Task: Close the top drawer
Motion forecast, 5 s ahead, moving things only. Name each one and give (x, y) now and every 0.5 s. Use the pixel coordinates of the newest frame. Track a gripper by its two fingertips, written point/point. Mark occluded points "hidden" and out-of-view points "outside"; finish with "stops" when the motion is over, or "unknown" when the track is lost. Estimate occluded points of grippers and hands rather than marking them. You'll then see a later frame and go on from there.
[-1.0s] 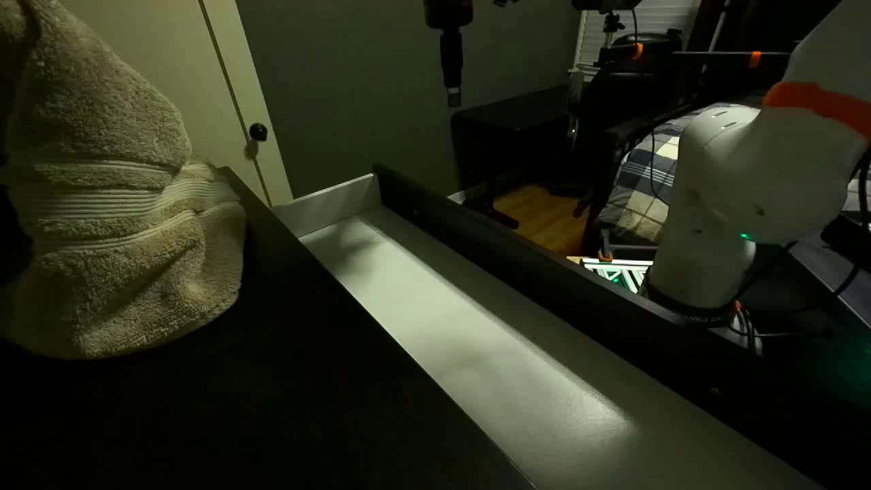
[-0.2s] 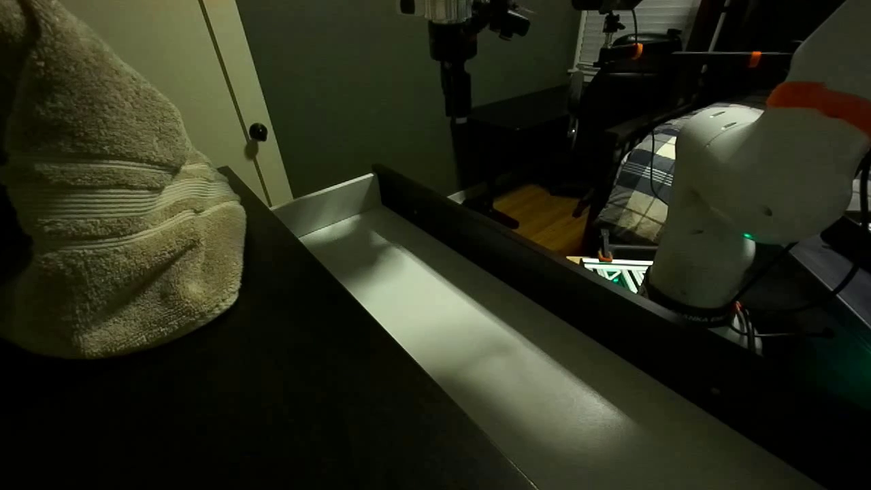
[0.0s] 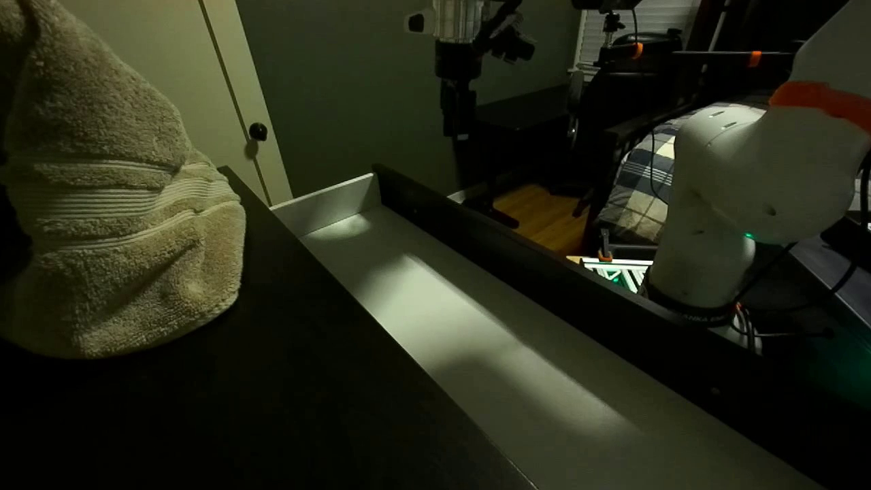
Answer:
black drawer with white interior: (517, 336) (517, 336) (507, 339) (483, 346) (463, 352) (456, 354) (442, 357) (405, 366) hidden hidden hidden
gripper: (449, 136)/(460, 153) (445, 176)/(462, 192) (427, 196)/(451, 215) (410, 216)/(441, 233) (405, 219)/(437, 236) (404, 220)/(436, 237) (390, 243)/(427, 260) (358, 265)/(398, 285) (330, 280)/(365, 304) (300, 295)/(331, 326) (300, 298)/(329, 331)

